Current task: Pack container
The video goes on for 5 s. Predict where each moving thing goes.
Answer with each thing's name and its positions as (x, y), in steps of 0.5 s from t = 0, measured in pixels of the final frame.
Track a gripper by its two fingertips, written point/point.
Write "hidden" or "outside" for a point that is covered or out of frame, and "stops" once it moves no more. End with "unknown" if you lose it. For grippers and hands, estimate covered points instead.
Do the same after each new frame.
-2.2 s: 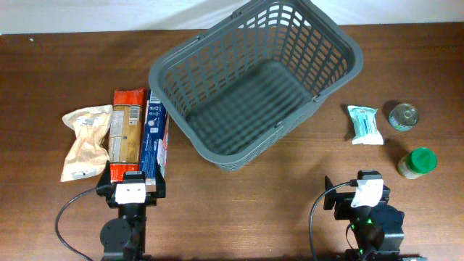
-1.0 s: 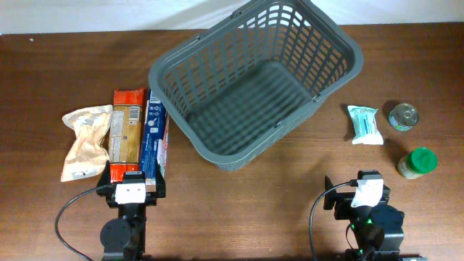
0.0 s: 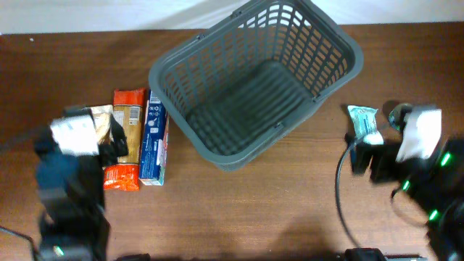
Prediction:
grey plastic basket: (256, 84) (256, 84) (256, 84) (256, 84) (256, 84) (255, 84) (250, 77) (250, 70) (250, 64) (250, 58) (249, 58)
robot's left gripper: (55, 123)/(107, 114) (44, 86)/(92, 79) (56, 89)/(100, 83) stops
robot's right gripper: (349, 131)/(396, 124) (356, 26)/(406, 22) (324, 27)/(361, 22) (317, 36)/(348, 32) (321, 38)/(340, 36) (325, 41)/(340, 39) (329, 48)/(337, 47) (337, 59)/(345, 59) (342, 70)/(349, 71) (326, 71)/(333, 73) (327, 71)/(334, 73)

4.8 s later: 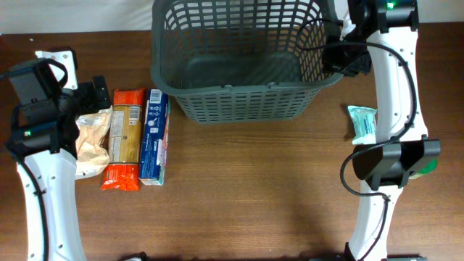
blue tissue multipack: (154, 137) (154, 137) (154, 137) (154, 137) (154, 137) (154, 137) (134, 114) (111, 28) (246, 21) (247, 53) (248, 62)
robot's left gripper: (56, 89)/(100, 83) (56, 89)/(100, 83) (56, 89)/(100, 83) (118, 100)/(152, 97) (128, 126)/(164, 125) (144, 145)/(167, 144) (137, 117)/(143, 117) outside (235, 14)/(236, 21) (241, 38)/(245, 60) outside/(207, 2)
robot's right gripper: (325, 71)/(332, 73) (326, 61)/(347, 67) (377, 1)/(419, 7) outside stops

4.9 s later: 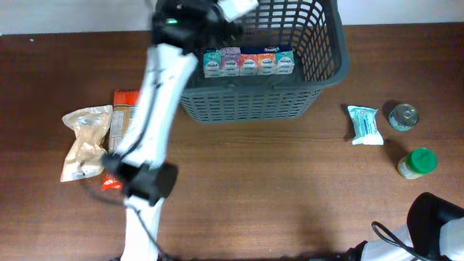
orange spaghetti packet: (125, 139) (125, 139) (125, 139) (125, 139) (123, 138) (112, 86) (116, 9) (243, 19) (252, 65) (252, 73) (252, 76)
robot's left gripper: outside/(232, 22) (45, 47)/(96, 57) (105, 119)/(134, 119) (116, 139)/(142, 138) (125, 137)/(126, 137) (112, 98)/(114, 98) outside (231, 16)/(231, 18) (250, 64)/(250, 66) (250, 49)/(254, 65) outside

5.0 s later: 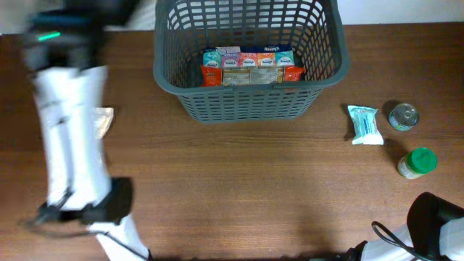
beige paper pouch: (83, 143) (83, 143) (83, 143) (83, 142) (84, 114) (83, 1) (252, 19) (258, 64) (262, 76) (266, 88) (267, 90)
robot's left gripper: outside (38, 113)/(66, 108) (67, 136)/(91, 130) (81, 145)/(95, 142) (83, 111)/(83, 111) outside (246, 3)/(246, 3) (254, 52)/(254, 52) (273, 73)/(276, 81) (241, 21)/(264, 54) (51, 1)/(113, 16)

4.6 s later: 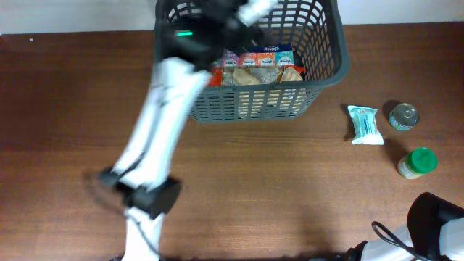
robot's left gripper: outside/(251, 28) (35, 20)/(95, 26) (37, 75)/(81, 68) (51, 82)/(93, 76) stops
robot's right gripper: outside outside outside outside (410, 102)/(439, 120) (429, 95)/(463, 115) (410, 122)/(445, 144) (411, 134)/(443, 157) (411, 144)/(439, 169) (409, 144)/(435, 169) (404, 148)/(429, 172)

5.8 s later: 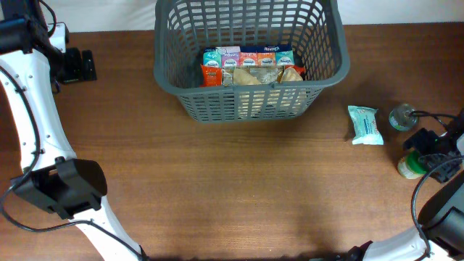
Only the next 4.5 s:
green-lidded jar: (417, 163) (423, 152) (434, 135) (447, 89) (333, 56) hidden hidden hidden hidden hidden
robot's right gripper: (407, 150)/(429, 173) (406, 154)/(424, 173) (407, 160)/(419, 173) (442, 79)/(459, 92) (311, 24)/(333, 16) (273, 65)/(288, 60) (268, 73)/(299, 64) (380, 11)/(436, 12) (420, 81)/(453, 103) (393, 105)/(420, 125)

